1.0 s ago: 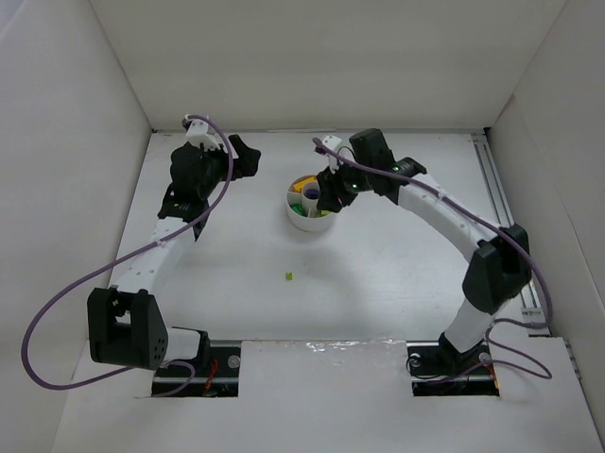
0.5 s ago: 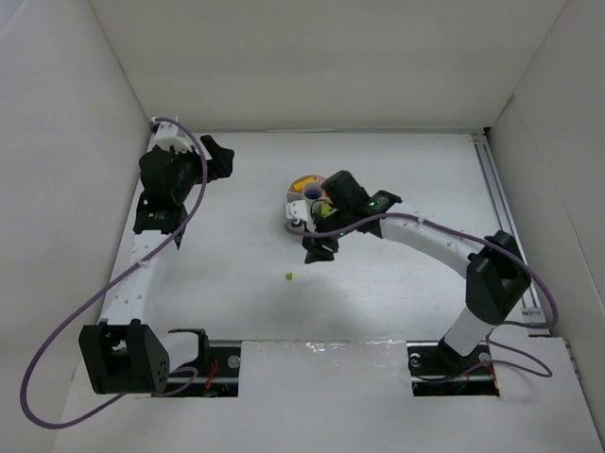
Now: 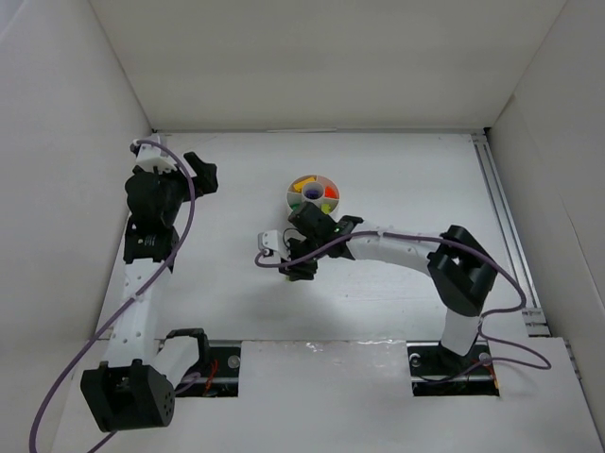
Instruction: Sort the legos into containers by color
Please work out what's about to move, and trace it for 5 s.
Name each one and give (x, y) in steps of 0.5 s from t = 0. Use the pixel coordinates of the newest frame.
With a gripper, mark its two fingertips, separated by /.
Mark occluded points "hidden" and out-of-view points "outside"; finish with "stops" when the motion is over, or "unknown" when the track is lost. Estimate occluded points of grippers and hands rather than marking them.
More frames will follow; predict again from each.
robot's left gripper: (179, 172)/(214, 165) (179, 176)/(213, 168) (179, 176)/(213, 169) (180, 178)/(214, 172) (180, 177)/(215, 171) (185, 174)/(219, 169) (187, 176)/(220, 171) (187, 176)/(220, 171) (187, 176)/(220, 171) (187, 176)/(221, 171) (194, 177)/(228, 176)
robot's right gripper: (290, 280)/(289, 267) (290, 280)/(290, 266) (286, 279)/(286, 265) (287, 279)/(287, 269) (291, 276)/(291, 272) (307, 205)/(309, 201) (312, 201)/(315, 199) (314, 206)/(317, 204) (314, 207)/(320, 201) (311, 210)/(316, 206) (321, 204)/(329, 196)

